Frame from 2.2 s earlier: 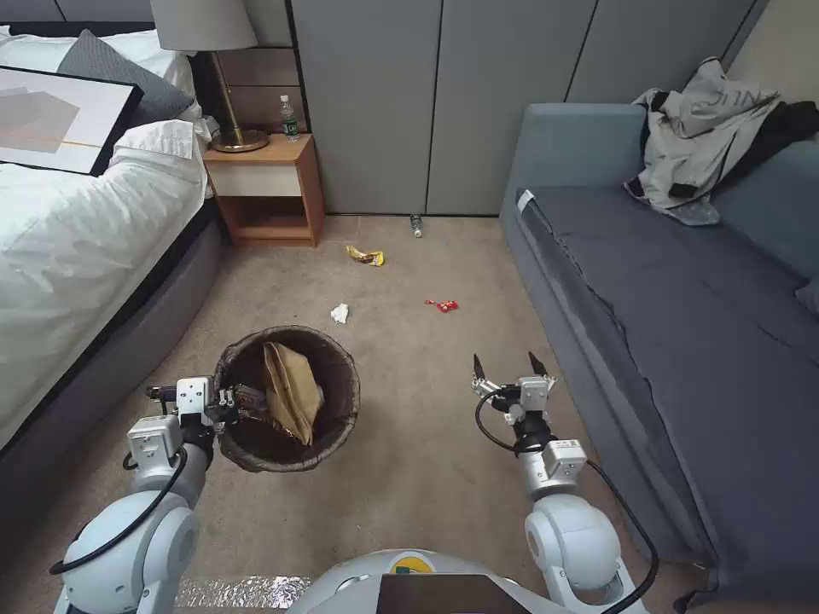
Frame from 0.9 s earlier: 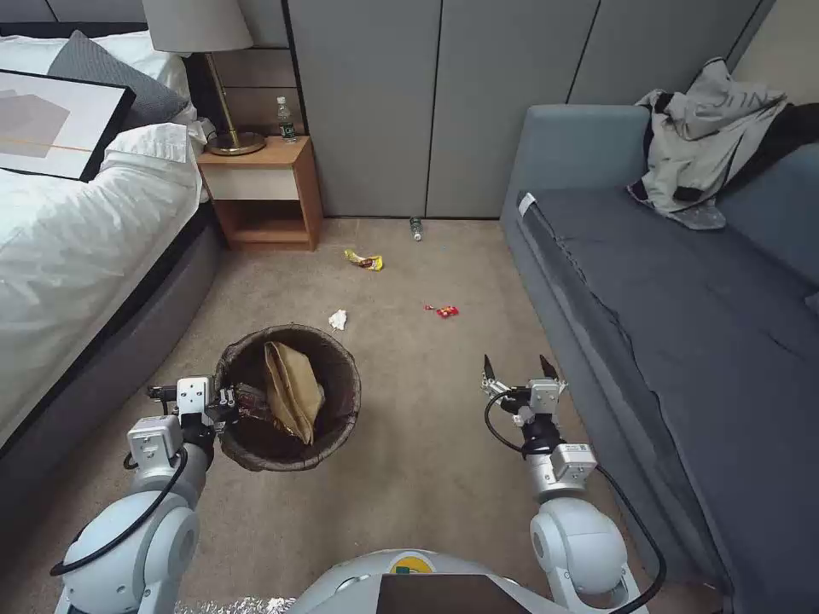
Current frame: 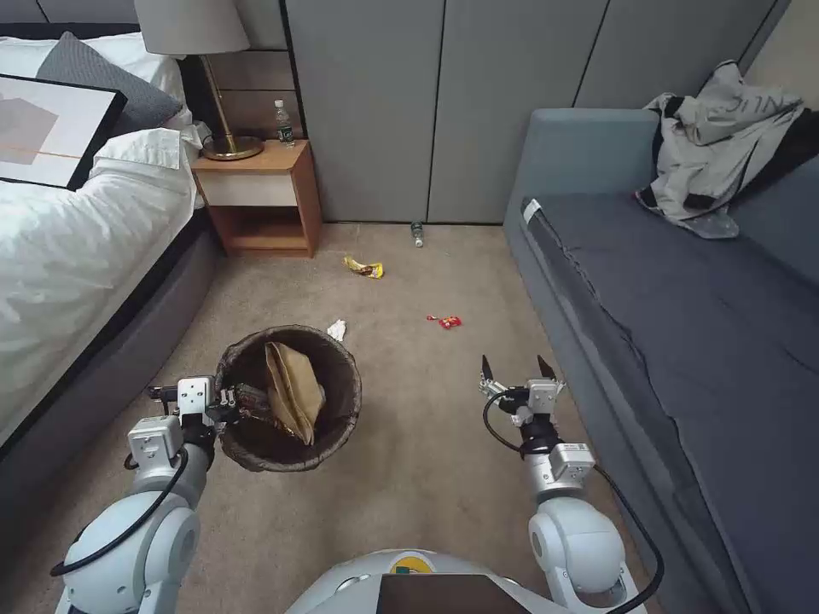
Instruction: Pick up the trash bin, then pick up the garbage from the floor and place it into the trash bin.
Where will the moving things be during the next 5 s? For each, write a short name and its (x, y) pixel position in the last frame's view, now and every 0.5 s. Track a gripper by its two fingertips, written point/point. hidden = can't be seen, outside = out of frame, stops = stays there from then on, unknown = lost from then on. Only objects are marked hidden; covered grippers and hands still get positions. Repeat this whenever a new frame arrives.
small red wrapper: (447, 321) (448, 331) (450, 341) (452, 356) (455, 372) (458, 394) (460, 412) (462, 421) stops
yellow snack wrapper: (363, 267) (363, 274) (363, 281) (361, 292) (360, 302) (358, 317) (356, 329) (355, 335) stops
robot's right gripper: (537, 359)/(485, 359) (533, 360)/(482, 360) (534, 360)/(482, 359) (537, 360)/(485, 359) (537, 359)/(485, 359) (538, 359)/(486, 359) (537, 360)/(485, 360) (541, 355)/(491, 357) (531, 355)/(486, 359) (501, 368)/(463, 376) (489, 394)/(454, 402)

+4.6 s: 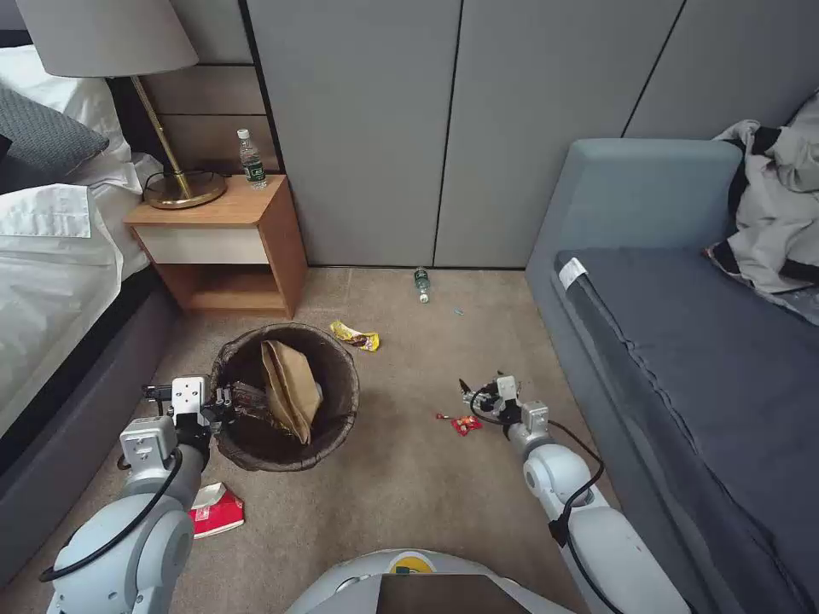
small red wrapper: (462, 423) (462, 423) (462, 423) (462, 423) (462, 423) (462, 423) (462, 423) (462, 420) (459, 397) (455, 368) (450, 339)
robot's right gripper: (496, 376)/(459, 383) (486, 398)/(452, 406) (478, 402)/(445, 412) (483, 412)/(450, 420) (485, 418)/(453, 425) (482, 419)/(450, 426) (482, 421)/(450, 430) (476, 422)/(454, 427) (465, 426)/(462, 427) (462, 402)/(462, 402) (446, 333)/(445, 333)

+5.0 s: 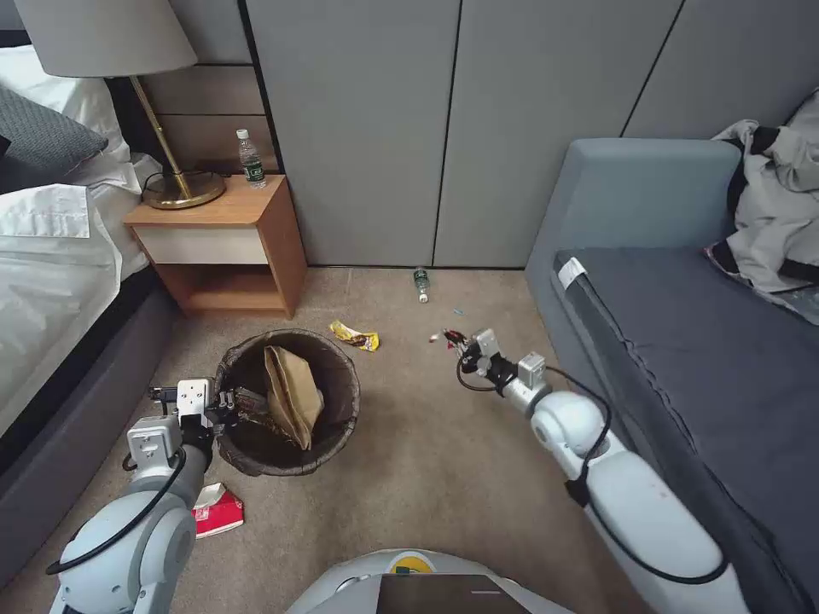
small red wrapper: (450, 339) (367, 338) (305, 352) (287, 370) (288, 450) stops
robot's right gripper: (446, 333)/(445, 333) (362, 329)/(361, 329) (295, 354)/(295, 354) (283, 364)/(280, 370) (284, 350)/(260, 387) (309, 321)/(269, 370) (413, 293)/(371, 319) (490, 324)/(442, 336) (518, 345)/(468, 350) stops

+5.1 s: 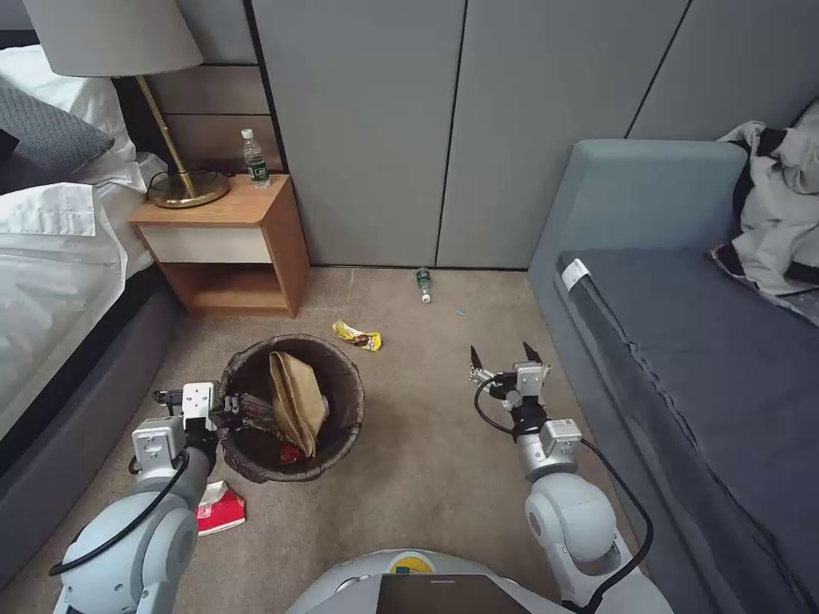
yellow snack wrapper: (357, 336) (370, 335) (383, 335) (393, 334) (395, 337) (397, 339) (399, 347) (399, 363) (398, 380) (398, 398) (399, 402)
robot's right gripper: (522, 346)/(472, 349) (521, 347)/(471, 350) (521, 348)/(471, 351) (521, 348)/(472, 351) (525, 348)/(475, 350) (524, 350)/(475, 351) (522, 350)/(473, 352) (520, 351)/(471, 353) (519, 351)/(471, 353) (516, 351)/(467, 353) (495, 343)/(450, 350)

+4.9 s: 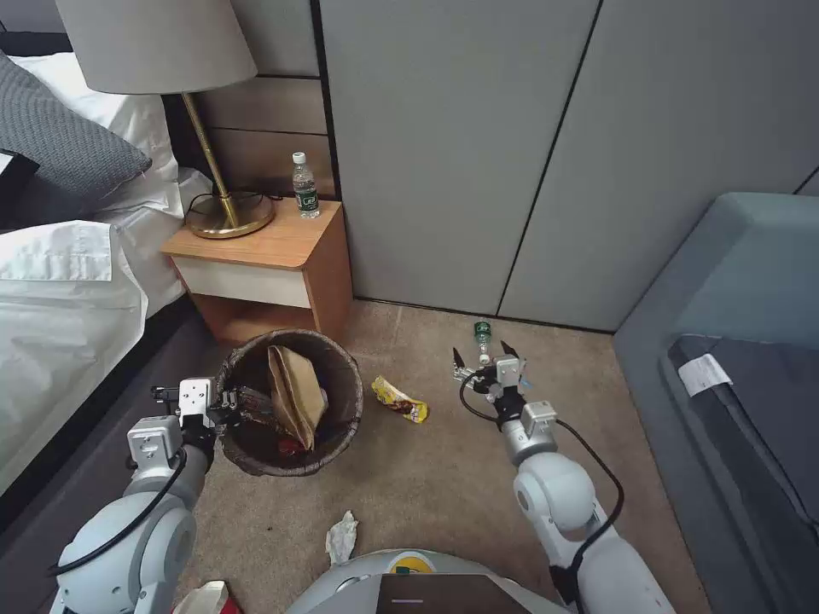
yellow snack wrapper: (399, 402) (399, 402) (399, 402) (399, 402) (399, 402) (399, 402) (399, 400) (397, 398) (397, 393) (400, 369) (387, 341)
robot's right gripper: (500, 344)/(454, 350) (463, 339)/(425, 351) (433, 355)/(400, 368) (423, 367)/(392, 383) (426, 384)/(397, 401) (421, 386)/(393, 405) (421, 395)/(393, 415) (415, 401)/(394, 417) (407, 407)/(400, 412) (408, 384)/(408, 384) (423, 339)/(423, 340)

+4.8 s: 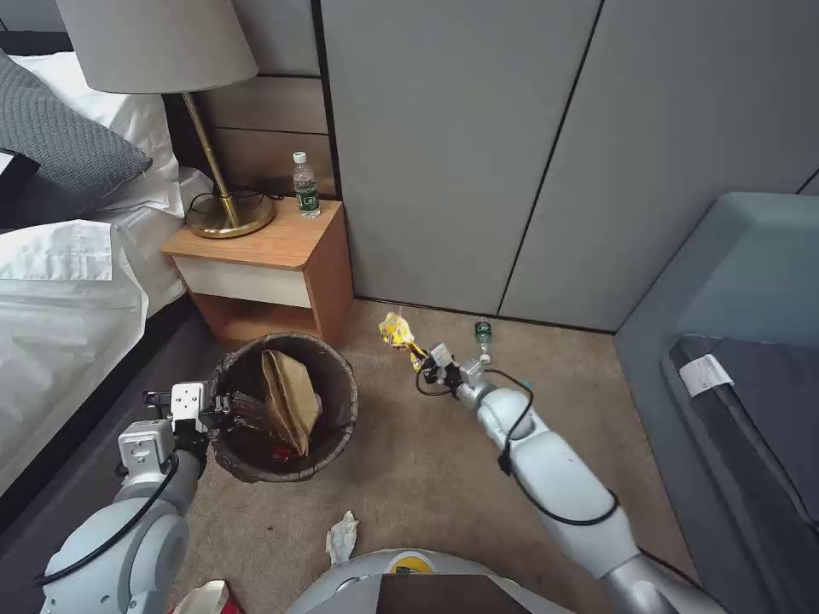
yellow snack wrapper: (403, 339) (363, 344) (324, 348) (289, 356) (281, 365) (283, 410) (282, 434) stops
robot's right gripper: (412, 350)/(412, 351) (414, 331)/(413, 331) (353, 347)/(353, 347) (310, 372)/(310, 372) (306, 384)/(305, 385) (311, 376)/(293, 409) (322, 366)/(292, 421) (348, 338)/(312, 383) (427, 307)/(384, 327) (501, 331)/(452, 339) (536, 349)/(483, 351)

